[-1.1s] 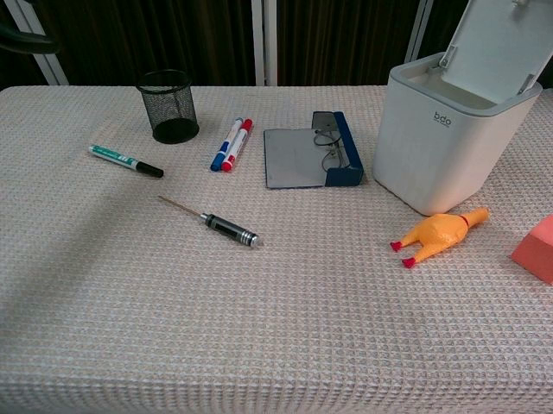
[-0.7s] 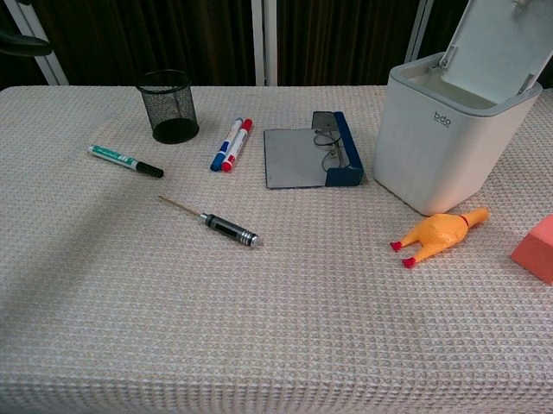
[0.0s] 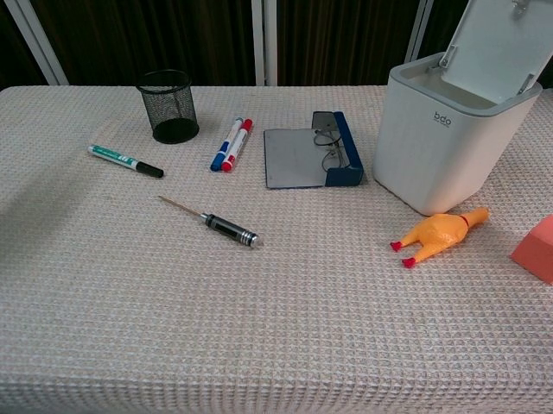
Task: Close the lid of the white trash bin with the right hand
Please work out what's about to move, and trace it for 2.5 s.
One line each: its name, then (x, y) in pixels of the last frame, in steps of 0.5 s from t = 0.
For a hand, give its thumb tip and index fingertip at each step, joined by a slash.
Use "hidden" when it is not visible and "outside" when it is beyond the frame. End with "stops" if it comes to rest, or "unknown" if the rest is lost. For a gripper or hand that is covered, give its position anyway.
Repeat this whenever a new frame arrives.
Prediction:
white trash bin lid: (503, 41) (503, 41) (496, 43) (477, 58) (468, 73) (470, 80)
right robot hand: outside outside (528, 91)/(510, 2) (513, 114)/(486, 36) (500, 137)/(465, 71) (498, 142)/(464, 82)

